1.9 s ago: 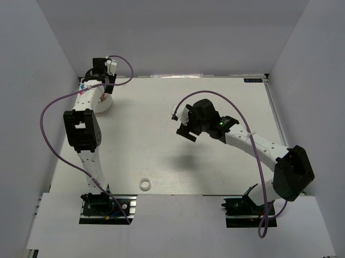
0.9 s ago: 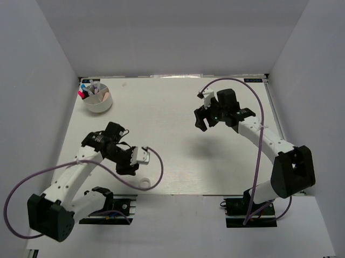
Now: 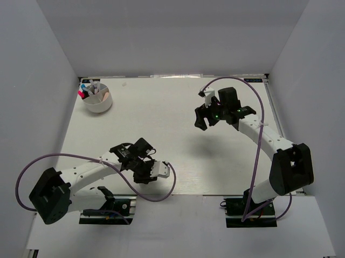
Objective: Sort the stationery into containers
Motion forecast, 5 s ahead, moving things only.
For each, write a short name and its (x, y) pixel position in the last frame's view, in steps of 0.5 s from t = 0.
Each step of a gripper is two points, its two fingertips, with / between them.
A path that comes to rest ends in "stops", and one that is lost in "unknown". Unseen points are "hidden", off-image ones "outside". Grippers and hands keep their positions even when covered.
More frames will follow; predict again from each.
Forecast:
white tape roll: (145, 184) (145, 184) (145, 184) (145, 184) (146, 173) (164, 125) (169, 124) (170, 122) (171, 122) (177, 124) (182, 127)
robot's left gripper: (149, 177)/(148, 183) (148, 172)/(148, 178) (147, 176)/(147, 182) (145, 181)/(144, 186) (147, 173)/(147, 174) (160, 120)/(161, 121) (166, 120)/(166, 120) (167, 118)/(168, 118) (167, 118)/(169, 118) (162, 108)/(175, 118) (173, 120)/(176, 125)
robot's right gripper: (195, 124)/(205, 116) (196, 125)/(206, 117) (196, 126)/(206, 118) (196, 126)/(206, 118) (194, 126)/(202, 119) (185, 121)/(190, 116) (175, 121)/(181, 119) (171, 122)/(177, 121) (171, 122)/(173, 121) (180, 120)/(182, 120) (185, 129)/(184, 127)

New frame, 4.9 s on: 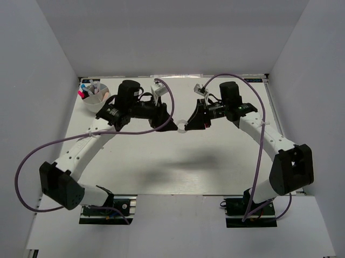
white tape roll: (182, 126) (182, 129) (180, 128) (165, 125) (130, 116) hidden (94, 101) stops
robot's left gripper: (174, 120)/(178, 127) (174, 121)/(176, 126) (175, 122)/(177, 127) (174, 124)/(175, 125) (128, 110)/(131, 111) (98, 100)/(100, 101) (93, 97)/(95, 99) (91, 96)/(92, 98) (91, 97)/(92, 99) (90, 95)/(91, 98) (91, 99)/(92, 101)
robot's right gripper: (184, 128)/(184, 126) (185, 131)/(184, 128) (182, 130)/(181, 128) (179, 128)/(178, 125) (190, 114)/(190, 111) stops

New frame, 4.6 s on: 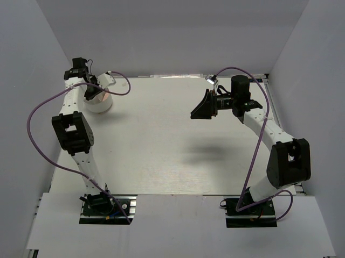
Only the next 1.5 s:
robot's left gripper: (90, 96)/(92, 98) (91, 98)/(92, 101) (89, 96)/(93, 101) (92, 75)/(104, 86)

